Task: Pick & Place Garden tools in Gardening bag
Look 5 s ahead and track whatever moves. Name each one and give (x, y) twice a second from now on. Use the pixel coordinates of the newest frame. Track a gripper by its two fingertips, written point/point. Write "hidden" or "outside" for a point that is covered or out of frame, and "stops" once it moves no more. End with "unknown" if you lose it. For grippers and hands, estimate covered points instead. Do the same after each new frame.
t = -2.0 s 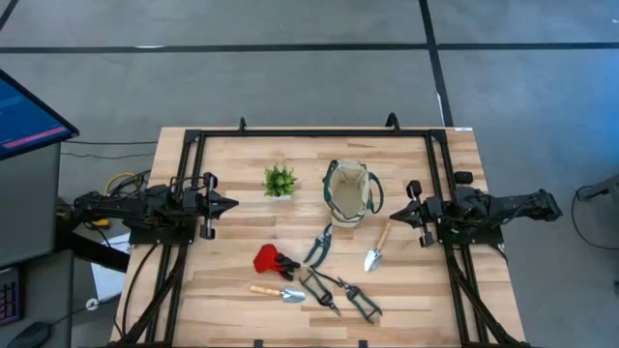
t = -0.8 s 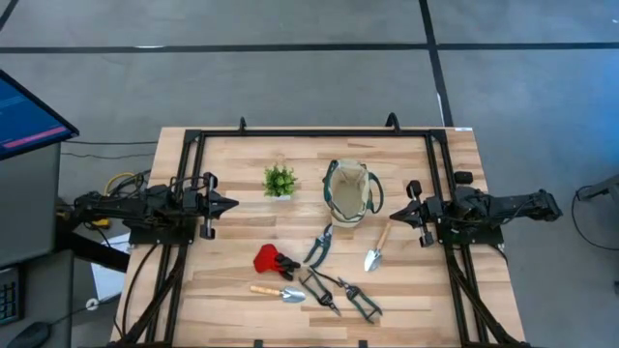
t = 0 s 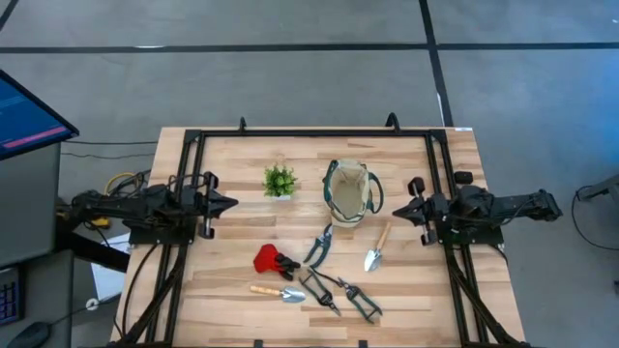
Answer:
robot's left gripper: (239, 202)/(239, 202) (251, 207)/(251, 207) (264, 210)/(264, 210) (255, 210)/(255, 210) stops
robot's right gripper: (392, 213)/(392, 213) (398, 208)/(398, 208) (394, 206)/(394, 206) (378, 216)/(378, 216) (384, 218)/(384, 218) (380, 240)/(380, 240) (374, 252)/(374, 252) (372, 282)/(372, 282) (375, 301)/(375, 301) (370, 302)/(370, 302) (368, 297)/(371, 294)

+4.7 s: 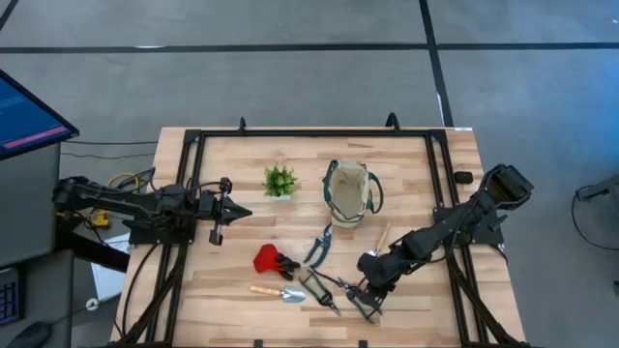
green-handled garden snips: (361, 301) (361, 301) (361, 301) (361, 301) (361, 301) (361, 301) (361, 301) (360, 301) (360, 301) (359, 302) (350, 286)
robot's right gripper: (370, 298)/(370, 298) (367, 296)/(371, 290) (370, 295)/(373, 290) (370, 297)/(373, 293) (372, 298)/(376, 292) (368, 306)/(372, 300) (372, 306)/(375, 300) (368, 307)/(372, 301) (371, 303)/(371, 302) (369, 303)/(369, 302) (358, 287)/(359, 286)

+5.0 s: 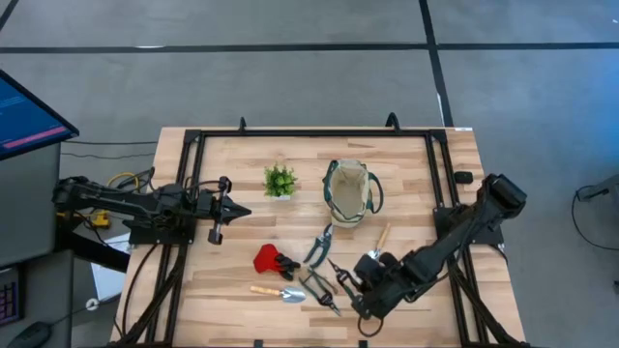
green-handled garden snips: (350, 286) (339, 241) (340, 201) (342, 179) (344, 186) (346, 190) (346, 193) (347, 197) stops
robot's right gripper: (358, 287)/(359, 286) (348, 242)/(349, 241) (354, 185)/(355, 184) (350, 191)/(351, 190) (361, 196)/(362, 195) (361, 197)/(362, 196) (358, 198)/(362, 196) (340, 190)/(341, 190) (350, 233)/(350, 233) (365, 253)/(365, 253) (379, 269)/(379, 269)

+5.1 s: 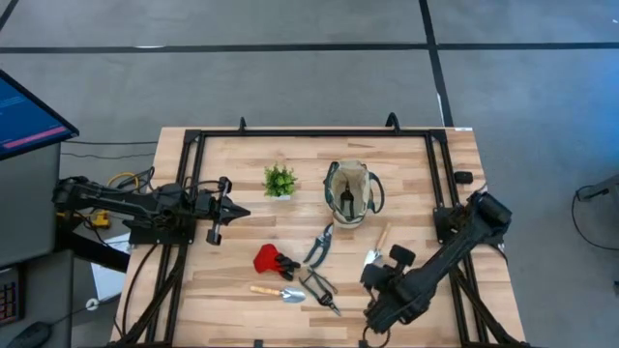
robot's left gripper: (251, 212)/(251, 213) (251, 212)/(251, 212) (250, 212)/(250, 212) (250, 211)/(250, 211) (250, 211)/(250, 211) (250, 211)/(250, 211) (251, 212)/(251, 212) (254, 217)/(254, 217) (256, 220)/(256, 220) stops
robot's right gripper: (382, 275)/(382, 275) (375, 273)/(375, 273) (368, 277)/(368, 277) (361, 265)/(361, 265) (385, 258)/(385, 258) (386, 268)/(386, 268) (350, 274)/(350, 274) (327, 262)/(327, 262) (324, 254)/(324, 253) (325, 260)/(321, 251) (325, 260)/(322, 252)

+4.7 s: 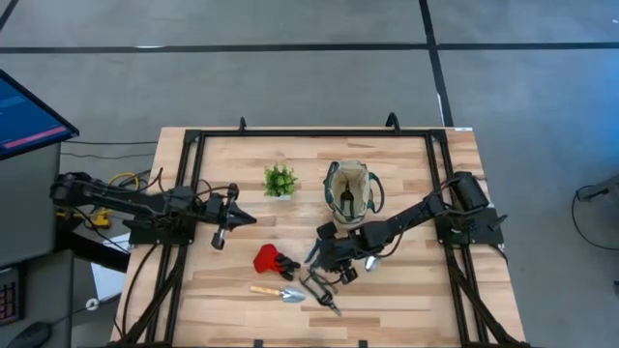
teal-handled pruning shears: (319, 246) (320, 247) (320, 248) (320, 240) (325, 210) (338, 180) (346, 177) (346, 180) (344, 186) (344, 193) (344, 195)
robot's right gripper: (326, 263)/(321, 252) (326, 259)/(324, 254) (324, 257)/(323, 255) (318, 254)/(318, 251) (318, 213)/(319, 210) (332, 180)/(334, 178) (338, 176)/(340, 175) (344, 179)/(346, 178) (346, 182)/(348, 181) (336, 179)/(344, 175) (342, 207)/(342, 206)

